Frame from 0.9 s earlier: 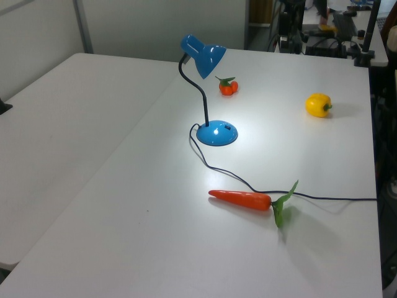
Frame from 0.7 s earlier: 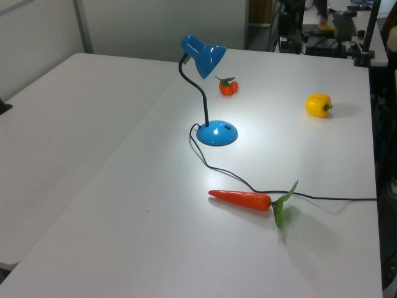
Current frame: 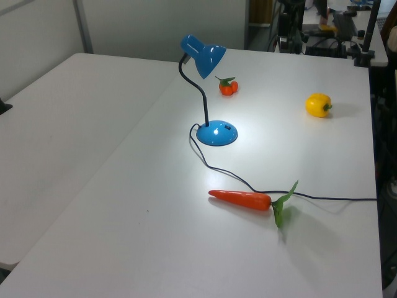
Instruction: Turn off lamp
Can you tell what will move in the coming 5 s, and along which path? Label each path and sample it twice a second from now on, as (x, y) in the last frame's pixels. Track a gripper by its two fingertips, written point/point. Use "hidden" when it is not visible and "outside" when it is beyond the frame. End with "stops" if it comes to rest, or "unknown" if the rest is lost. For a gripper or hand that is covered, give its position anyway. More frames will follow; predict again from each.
gripper: (292, 36)/(284, 49) (291, 38)/(285, 49) (288, 47)/(287, 47) (288, 48)/(288, 49) (279, 66)/(279, 66) (264, 89)/(264, 89) (251, 106)/(251, 106) (236, 122)/(236, 122) (227, 126)/(227, 126) stops

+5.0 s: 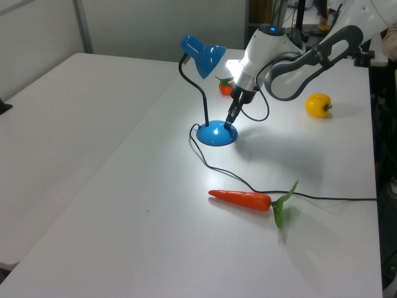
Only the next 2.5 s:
gripper: (227, 127)/(227, 127) (237, 132)/(237, 132) (252, 123)/(252, 123) (266, 87)/(266, 87) (275, 60)/(275, 60) (285, 46)/(285, 47)

